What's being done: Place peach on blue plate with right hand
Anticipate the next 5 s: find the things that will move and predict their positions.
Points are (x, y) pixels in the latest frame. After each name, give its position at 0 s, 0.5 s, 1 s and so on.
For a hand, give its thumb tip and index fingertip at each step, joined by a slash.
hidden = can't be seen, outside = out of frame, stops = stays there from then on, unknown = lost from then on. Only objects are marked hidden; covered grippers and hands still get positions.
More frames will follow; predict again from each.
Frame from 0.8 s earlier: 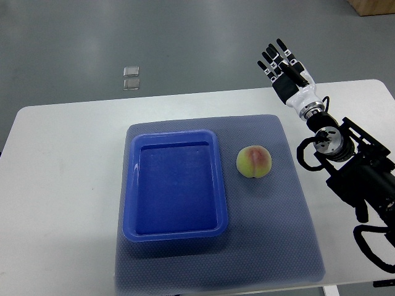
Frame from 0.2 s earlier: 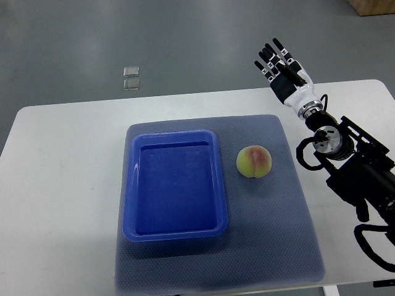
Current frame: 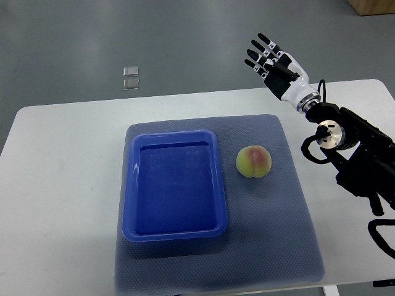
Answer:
yellow-red peach: (254, 162) (254, 162) (254, 162) (254, 162) (253, 162) (257, 138) (263, 85) (233, 74) (162, 134) (166, 171) (174, 177)
right five-fingered robot hand: (264, 60)/(259, 35) (237, 120)/(214, 81) (258, 138)/(230, 105) (268, 159)/(239, 128) (262, 175)/(237, 147) (263, 153)/(240, 128) (269, 102)/(244, 74) (239, 93)/(212, 62) (170, 150)/(145, 123) (173, 185)/(150, 160) (193, 160)/(173, 135)

